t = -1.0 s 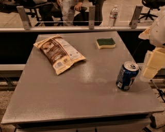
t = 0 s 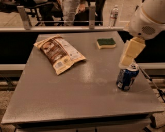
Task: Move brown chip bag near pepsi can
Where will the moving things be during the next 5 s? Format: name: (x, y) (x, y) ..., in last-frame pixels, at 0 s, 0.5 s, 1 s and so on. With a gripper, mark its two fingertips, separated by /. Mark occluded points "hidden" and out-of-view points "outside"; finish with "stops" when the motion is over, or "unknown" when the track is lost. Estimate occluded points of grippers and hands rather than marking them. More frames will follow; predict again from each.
brown chip bag: (60, 54) (60, 54) (60, 54) (60, 54) (60, 54) (60, 54) (60, 54) (59, 53) (60, 53) (67, 53) (72, 55)
robot gripper: (122, 67)/(124, 29) (101, 56)/(107, 26) (85, 53)/(94, 27) (75, 54)/(85, 31) (68, 56)/(80, 34) (64, 59)/(77, 40) (61, 61)/(76, 45) (60, 62)/(73, 50) (62, 63)/(70, 55) (69, 61)/(75, 55) (75, 62)/(80, 55)

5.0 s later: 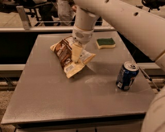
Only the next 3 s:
brown chip bag: (72, 55) (78, 59) (83, 63) (86, 66) (88, 67) (90, 67) (91, 67)
robot gripper: (75, 62)/(80, 55) (83, 65)/(88, 58) (90, 69)/(94, 62) (95, 72)/(99, 64) (98, 73)/(102, 63) (99, 73)/(103, 59) (101, 73)/(105, 56)

